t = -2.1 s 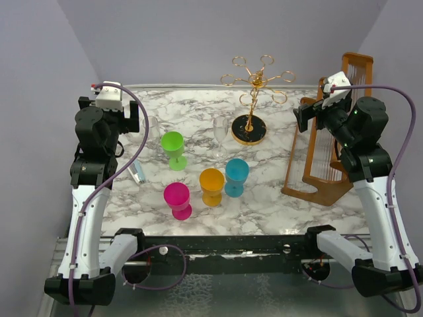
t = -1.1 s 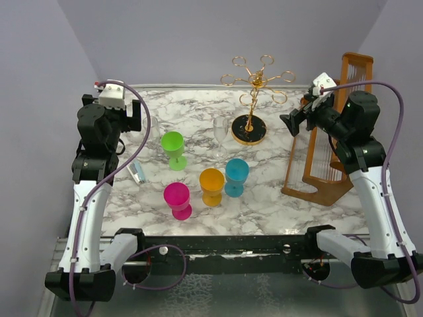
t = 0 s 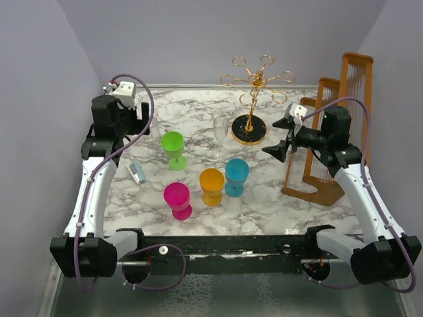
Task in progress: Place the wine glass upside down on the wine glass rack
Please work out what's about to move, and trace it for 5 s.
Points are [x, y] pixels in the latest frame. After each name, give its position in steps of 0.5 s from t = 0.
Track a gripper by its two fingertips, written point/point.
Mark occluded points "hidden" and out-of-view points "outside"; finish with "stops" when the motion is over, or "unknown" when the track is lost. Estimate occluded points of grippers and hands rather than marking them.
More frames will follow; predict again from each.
clear wine glass: [153, 135] [153, 135] [153, 135] [153, 135] [148, 130] [136, 101] [149, 57] [188, 59] [200, 69] [204, 73] [208, 73]
robot's left gripper: [125, 116]/[149, 120] [131, 110]/[148, 112] [137, 117]/[147, 118] [142, 122]/[147, 122] [140, 117]/[141, 117] [123, 86]/[124, 87] [126, 47]/[127, 47] [156, 52]/[156, 52] [168, 58]/[168, 58] [172, 62]/[173, 62] [174, 64]/[175, 65]
robot's right gripper: [263, 148]/[273, 124] [262, 151]/[271, 128] [261, 153]/[269, 130] [261, 154]/[269, 131] [261, 153]/[269, 130] [264, 135]/[276, 111] [268, 98]/[283, 74] [240, 91]/[251, 77] [228, 90]/[236, 85] [231, 85]/[234, 84] [235, 83]/[236, 82]

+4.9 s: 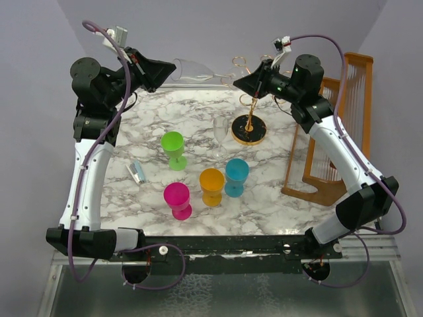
clear wine glass: [206, 73] [220, 70] [256, 52] [293, 24] [295, 39] [297, 54] [283, 60] [274, 66] [271, 68] [270, 69] [267, 70]
robot's left gripper: [174, 64]/[174, 64] [168, 66]/[181, 70] [152, 70]/[174, 79] [151, 75]/[174, 85] stops
robot's right gripper: [234, 83]/[235, 83] [250, 76]/[251, 75] [290, 55]/[292, 55] [336, 25]/[338, 24] [332, 26]/[334, 25] [309, 36]/[310, 34] [293, 42]/[293, 41] [283, 50]/[284, 49] [281, 52]/[281, 50] [278, 53]/[278, 52] [271, 52]/[271, 51]

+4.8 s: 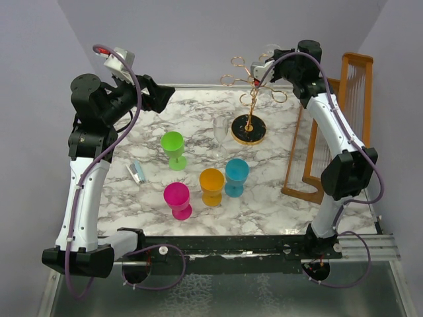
clear wine glass: [268, 70] [265, 70] [263, 69] [262, 68] [267, 74] [273, 78] [278, 81] [280, 82] [278, 75] stops
robot's left gripper: [153, 79]/[174, 87] [152, 78]/[173, 87] [151, 78]/[173, 86] [154, 78]/[174, 86] [198, 85]/[214, 95] [236, 99]/[248, 105] [243, 100]/[252, 102] [246, 95]/[254, 97] [245, 93]/[252, 96] stops
robot's right gripper: [273, 53]/[273, 51] [268, 52]/[268, 51] [266, 48]/[266, 46] [263, 49]/[263, 48] [276, 51]/[276, 49] [281, 56]/[281, 54] [287, 62]/[287, 60] [289, 63]/[289, 62] [282, 55]/[282, 54] [278, 55]/[278, 53] [277, 54]/[277, 52]

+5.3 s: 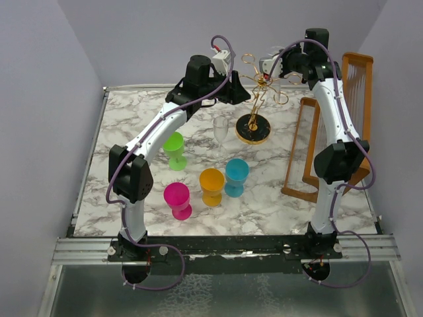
robot's left gripper: [242, 93]/[250, 96] [241, 93]/[249, 96] [241, 93]/[249, 96] [241, 94]/[249, 97] [241, 94]/[248, 97] [239, 95]/[247, 98] [239, 95]/[247, 98] [239, 95]/[246, 98] [237, 95]/[245, 98] [226, 95]/[237, 103] [206, 105]/[218, 117]
robot's right gripper: [278, 54]/[278, 52] [278, 56]/[278, 53] [280, 60]/[280, 57] [281, 61]/[281, 54] [281, 61]/[281, 54] [282, 61]/[283, 54] [282, 66]/[282, 57] [284, 65]/[284, 53] [288, 67]/[289, 52] [298, 62]/[302, 43] [307, 64]/[330, 42]

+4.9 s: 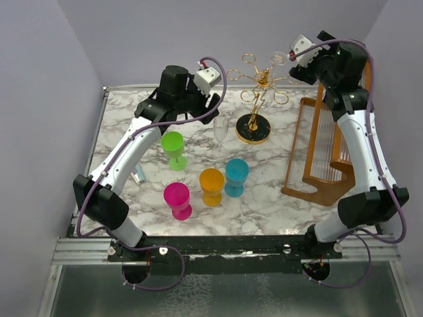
clear wine glass: [220, 137] [220, 137] [220, 137] [217, 138] [214, 139] [192, 112] [174, 81] [198, 46] [212, 50] [226, 58] [233, 62]
robot's left gripper: [207, 102]/[219, 113] [209, 109]/[221, 119] [215, 118]/[220, 122] [216, 122]/[217, 123] [213, 122]/[214, 122] [196, 100]/[196, 101] [153, 74]/[153, 74] [159, 36]/[160, 36] [173, 40]/[174, 40] [193, 48]/[193, 47] [197, 51]/[198, 51]
robot's right gripper: [305, 64]/[325, 40] [293, 91]/[316, 73] [287, 99]/[309, 82] [287, 101]/[308, 84] [287, 104]/[308, 87] [289, 103]/[311, 86] [292, 91]/[316, 76] [288, 67]/[311, 54] [265, 73]/[278, 66] [259, 72]/[268, 68] [261, 71]/[263, 70]

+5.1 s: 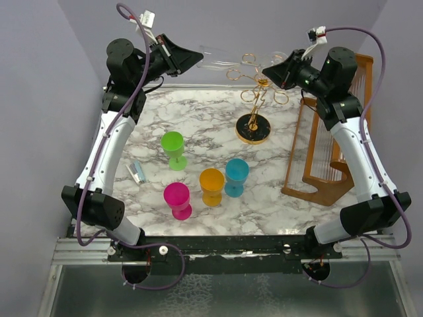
clear wine glass: [234, 62] [244, 62] [273, 56] [292, 52] [311, 57] [323, 77] [317, 98] [297, 106] [282, 103] [276, 97] [277, 95]
robot's left gripper: [201, 54]/[201, 54] [199, 61]/[205, 60] [178, 67]/[195, 71] [169, 78]/[189, 88] [165, 80]/[186, 91] stops
robot's right gripper: [263, 70]/[264, 70] [276, 66]/[277, 65] [304, 62]/[306, 61] [332, 43]/[335, 42] [352, 45]/[355, 43] [359, 57]/[362, 55] [342, 74]/[343, 72] [314, 80]/[315, 78] [296, 75]/[296, 73] [287, 70]/[287, 68] [294, 67]/[294, 65]

